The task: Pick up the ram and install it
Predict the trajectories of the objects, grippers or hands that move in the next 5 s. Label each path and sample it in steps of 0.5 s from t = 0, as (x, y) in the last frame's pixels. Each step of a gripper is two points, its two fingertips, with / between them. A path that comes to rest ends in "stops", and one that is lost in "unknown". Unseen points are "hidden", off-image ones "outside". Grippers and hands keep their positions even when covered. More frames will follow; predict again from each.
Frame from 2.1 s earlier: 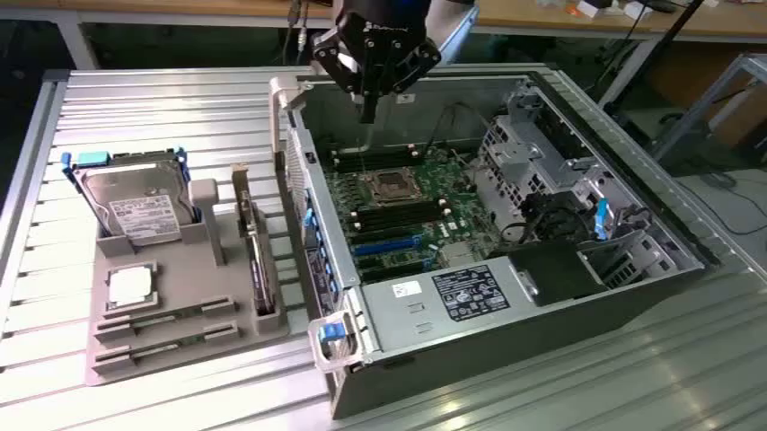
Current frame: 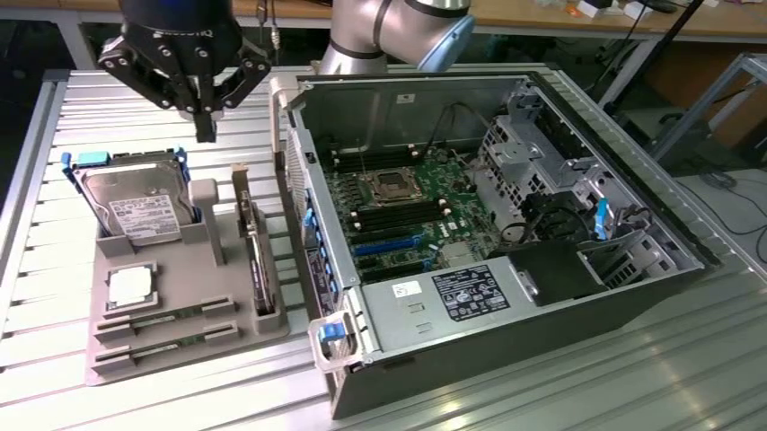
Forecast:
gripper: (200, 161)/(199, 161) (168, 168)/(167, 168) (154, 172)/(153, 172) (154, 172)/(153, 172) (154, 172)/(153, 172) (167, 171)/(138, 174) (172, 169)/(130, 179) (171, 174)/(132, 188) (170, 178)/(134, 195) (167, 178)/(134, 198) (164, 177)/(135, 201)

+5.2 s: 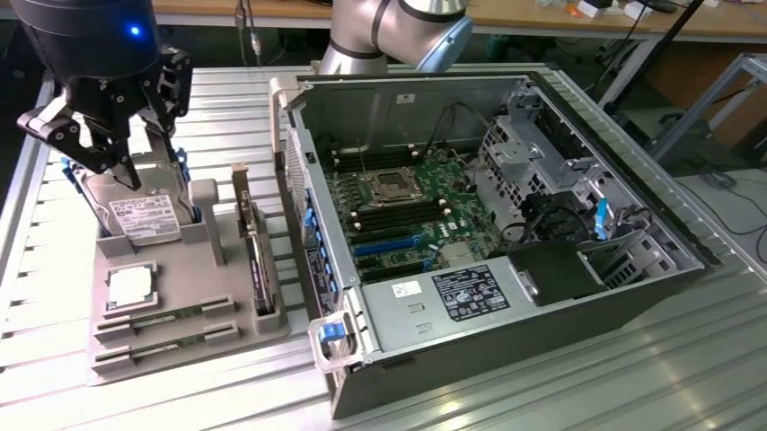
gripper: (162, 180)/(133, 204) (155, 190)/(127, 216) (150, 191)/(127, 219) (147, 191)/(129, 220) (143, 191)/(131, 222) (141, 198)/(136, 229) (142, 211)/(139, 242) (144, 234)/(141, 266) (146, 269)/(143, 304) (148, 283)/(145, 319) (150, 291)/(149, 326)

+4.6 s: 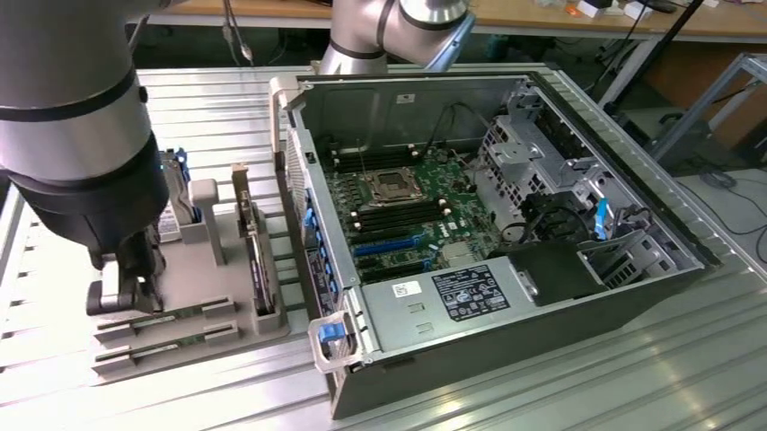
gripper: (148, 284)/(146, 320) (152, 294)/(151, 330) (154, 302)/(154, 338) (157, 309)/(158, 345) (160, 321)/(163, 356) (163, 332)/(167, 367) (169, 325)/(174, 358) (170, 331)/(175, 364) (167, 339)/(171, 371) (167, 342)/(171, 373) (169, 350)/(170, 364)

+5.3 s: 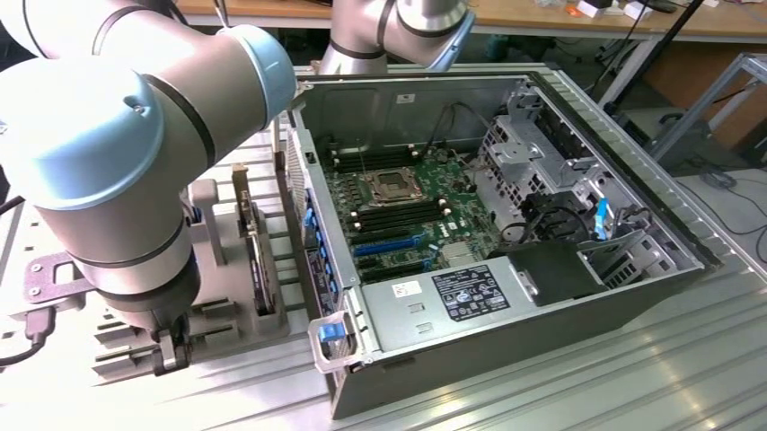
green RAM stick: (168, 346) (168, 346) (168, 345) (168, 344) (165, 339) (159, 330) (150, 320) (139, 308) (127, 292) (124, 274) (128, 255)
gripper: (169, 349)/(170, 364) (169, 353)/(170, 360) (169, 356)/(170, 362) (169, 358)/(169, 361) (169, 357)/(169, 360) (163, 344)/(163, 347) (156, 329)/(156, 333) (149, 316)/(150, 319) (143, 302)/(144, 306) (136, 286)/(136, 290) (130, 261)/(131, 264)

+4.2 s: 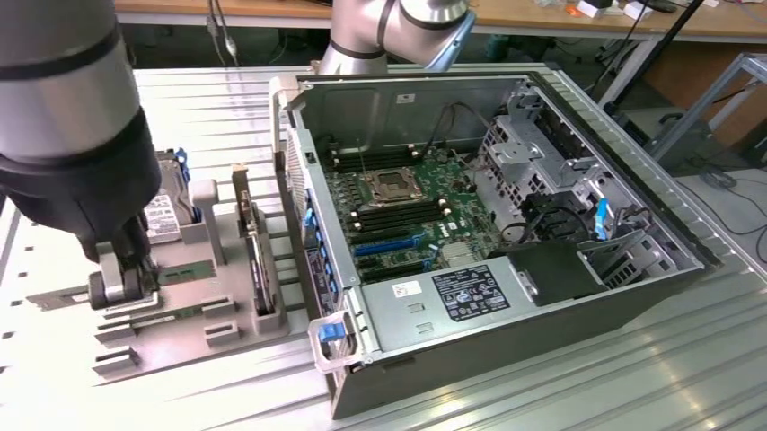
green RAM stick: (122, 285) (126, 266) (129, 247) (133, 228) (137, 210) (182, 205) (228, 200) (274, 195) (316, 191) (342, 188) (369, 184)
gripper: (141, 296)/(141, 300) (133, 278)/(133, 282) (131, 252)/(131, 255) (132, 231)/(132, 234) (165, 227)/(165, 230) (212, 222)/(213, 225) (257, 217)/(258, 220) (288, 214)/(289, 216) (315, 210)/(317, 213) (338, 208)/(339, 211) (361, 206)/(362, 208)

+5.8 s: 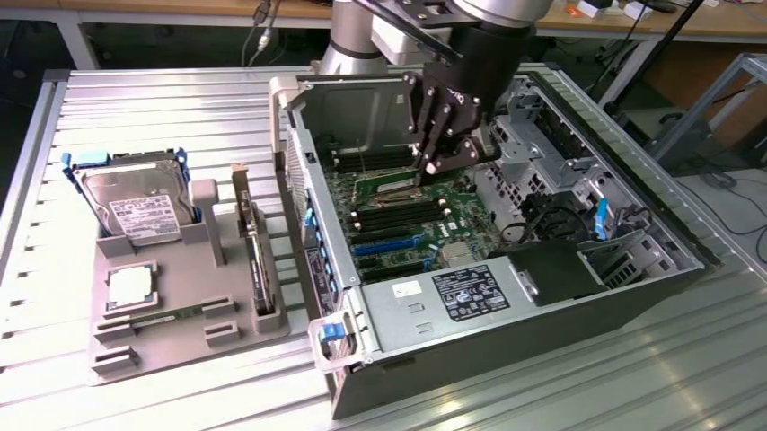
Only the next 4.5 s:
green RAM stick: (416, 178) (435, 175) (454, 173) (472, 170) (469, 165) (462, 156) (455, 148) stops
gripper: (403, 201)/(405, 203) (423, 198)/(425, 200) (445, 195)/(447, 197) (457, 193)/(459, 196) (456, 191)/(457, 193) (449, 180)/(451, 182) (443, 168)/(444, 170) stops

